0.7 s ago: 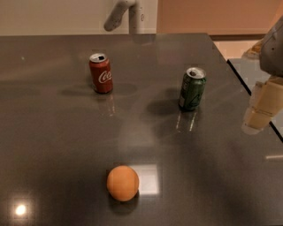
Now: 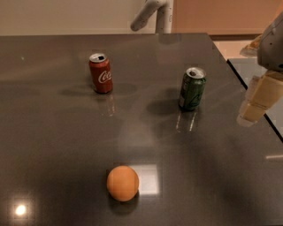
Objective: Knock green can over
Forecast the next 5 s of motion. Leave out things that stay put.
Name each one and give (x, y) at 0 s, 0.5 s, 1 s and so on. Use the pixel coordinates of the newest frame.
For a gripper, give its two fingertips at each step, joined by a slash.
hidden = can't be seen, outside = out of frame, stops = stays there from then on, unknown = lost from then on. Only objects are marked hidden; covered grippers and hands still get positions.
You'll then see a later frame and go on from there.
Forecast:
green can: (192, 89) (192, 89) (192, 89) (192, 89) (192, 89) (192, 89) (194, 86) (196, 82) (202, 82) (208, 85) (205, 92)
robot gripper: (243, 122)/(242, 53) (232, 112)/(235, 51) (221, 102)/(228, 49) (210, 95)/(219, 50) (200, 96)/(209, 57) (191, 97)/(199, 65) (188, 93)/(196, 65) (189, 86)/(197, 61) (195, 86)/(199, 61) (202, 91)/(200, 66) (200, 99)/(197, 74)

